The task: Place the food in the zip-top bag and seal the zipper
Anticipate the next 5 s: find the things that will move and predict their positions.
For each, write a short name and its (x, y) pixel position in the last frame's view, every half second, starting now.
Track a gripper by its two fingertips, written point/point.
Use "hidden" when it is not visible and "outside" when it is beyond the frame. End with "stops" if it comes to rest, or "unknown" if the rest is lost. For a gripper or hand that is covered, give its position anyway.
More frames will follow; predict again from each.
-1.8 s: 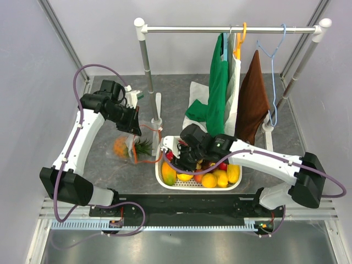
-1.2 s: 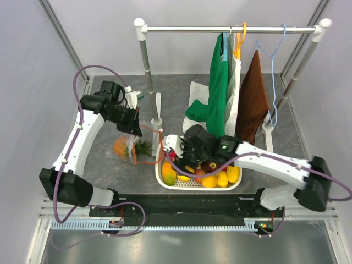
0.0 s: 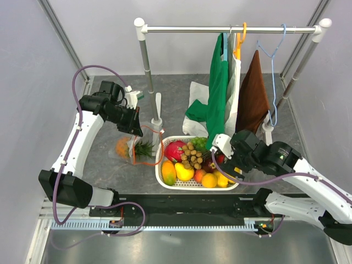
clear zip-top bag with orange zipper: (137, 147) (137, 147) (137, 147) (137, 147) (137, 147) (137, 147) (137, 147) (137, 147) (138, 146) (141, 145) (144, 142)
long yellow fruit: (233, 172) (233, 165) (231, 164) (229, 166) hidden hidden hidden (186, 164) (168, 157) (157, 150) (156, 141)
robot's right gripper: (232, 171)/(241, 152) (239, 183)/(232, 162) (237, 180)/(225, 163) (234, 178)/(222, 162) (223, 171)/(214, 153) (231, 177)/(220, 161) (230, 172)/(224, 162) (215, 162)/(211, 151) (158, 159)/(161, 148) (147, 142)/(154, 136) (142, 141)/(156, 131)

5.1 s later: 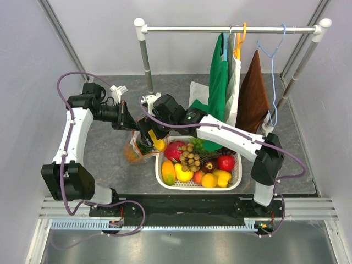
long yellow fruit: (156, 140) (156, 135) (157, 133) stops
round orange: (209, 180) (209, 180) (209, 180) hidden (208, 180) hidden hidden (149, 135) (143, 132) (143, 130) (143, 129)
robot's right gripper: (142, 142)/(155, 131) (154, 148)/(164, 133) (182, 162)/(184, 142) (215, 186)/(203, 168) (218, 187)/(201, 179) (215, 184)/(203, 180) (194, 171)/(186, 162) (148, 136)/(150, 125) (142, 135)/(151, 118) (166, 137)/(176, 124) (164, 138)/(172, 134)

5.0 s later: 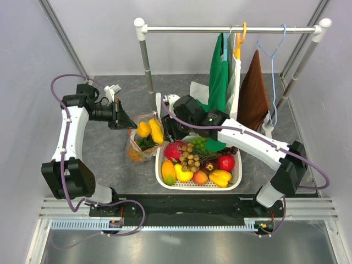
clear zip-top bag with orange zipper: (145, 138) (142, 135) (138, 133) (137, 136) (136, 136) (137, 137) stops
long yellow fruit: (156, 131) (151, 126) (147, 121) (146, 122) stops
round orange: (144, 129) (138, 125) (135, 122) (135, 125) (133, 126) (133, 127) stops
robot's left gripper: (137, 127)/(137, 127) (131, 124)/(131, 124) (126, 139)/(126, 139) (121, 121)/(121, 121) (120, 126)/(120, 126) (125, 133)/(125, 133) (127, 133)/(127, 133) stops
robot's right gripper: (164, 138)/(172, 133) (155, 132)/(155, 132) (148, 136)/(148, 136) (140, 124)/(140, 124) (145, 133)/(145, 133) (153, 137)/(162, 131) (180, 152)/(184, 136) (189, 177)/(185, 159) (203, 181)/(200, 163) (213, 177)/(213, 160) (218, 181)/(217, 166)

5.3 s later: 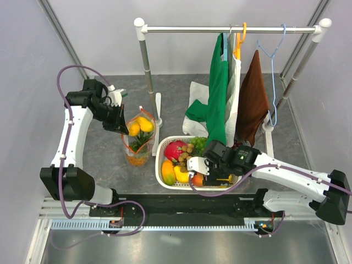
dark red apple: hidden hidden hidden hidden hidden (144, 131) (135, 142) (135, 146) (136, 145) (137, 144) (132, 142)
robot's left gripper: (128, 133)/(128, 133) (129, 134)/(129, 134) (129, 134)/(129, 134) (129, 134)/(129, 134) (130, 134)/(130, 134) (131, 131)/(131, 131) (132, 131)/(132, 131) (133, 131)/(133, 131) (133, 130)/(133, 130) (134, 129)/(134, 129) (129, 114)/(131, 115)
robot's right gripper: (216, 182)/(214, 165) (206, 177)/(205, 159) (205, 177)/(204, 160) (208, 177)/(207, 159) (166, 150)/(169, 131) (138, 137)/(146, 124) (132, 147)/(138, 136) (132, 153)/(140, 142) (144, 123)/(153, 112) (153, 120)/(161, 113) (148, 124)/(148, 124)

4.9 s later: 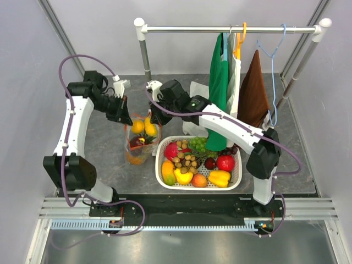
clear zip-top bag with orange zipper: (142, 138) (137, 135) (138, 132) (138, 132) (125, 134) (128, 139) (128, 140) (130, 141) (129, 143) stops
toy pineapple: (137, 152) (140, 147) (141, 145) (141, 145) (118, 150) (126, 154) (126, 155) (128, 155) stops
long yellow fruit: (150, 127) (149, 131) (152, 129) (151, 129) (141, 131) (142, 140) (144, 139) (146, 139) (145, 138) (146, 139) (148, 140)
round orange: (137, 127) (140, 122) (141, 120) (141, 120) (129, 124) (131, 132) (131, 135) (133, 135) (131, 136) (133, 134) (136, 136)
dark red apple: (137, 143) (128, 140) (130, 139) (130, 140) (117, 137) (117, 143) (117, 142) (119, 143) (119, 147) (118, 143) (119, 144)
robot's left gripper: (132, 124)/(132, 124) (112, 115)/(123, 119) (110, 133)/(119, 142) (118, 144)/(118, 144) (111, 129)/(111, 129) (108, 131)/(108, 131) (106, 136)/(106, 136) (107, 119)/(119, 128) (135, 118)/(139, 128) (141, 125)/(141, 125) (143, 125)/(143, 125)
robot's right gripper: (151, 122)/(151, 122) (148, 123)/(148, 123) (149, 121)/(149, 121) (148, 121)/(148, 121) (143, 121)/(143, 121) (138, 131)/(138, 131) (141, 132)/(141, 132) (145, 131)/(145, 131) (144, 129)/(144, 129) (142, 133)/(150, 128) (163, 130)/(169, 115)

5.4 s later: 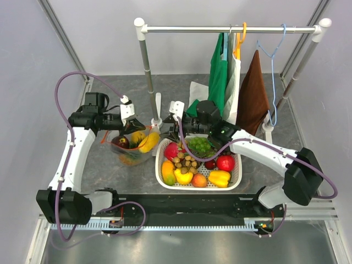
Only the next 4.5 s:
long yellow fruit: (149, 142) (150, 145) (150, 145) (149, 144) (149, 144) (148, 142) (147, 140) (146, 137) (148, 136) (149, 135)
robot's left gripper: (146, 128)/(146, 128) (146, 130)/(146, 130) (147, 131)/(147, 132) (148, 118)/(151, 131) (153, 127)/(155, 132) (151, 128)/(151, 129) (136, 131)/(136, 132) (118, 134)/(118, 135) (105, 137)/(105, 138) (93, 134)/(96, 139)
robot's right gripper: (160, 135)/(163, 122) (156, 138)/(157, 128) (154, 135)/(154, 135) (151, 131)/(151, 131) (152, 131)/(152, 131) (153, 130)/(153, 130) (156, 128)/(156, 128) (158, 126)/(158, 126) (160, 125)/(160, 125) (161, 124)/(161, 124)

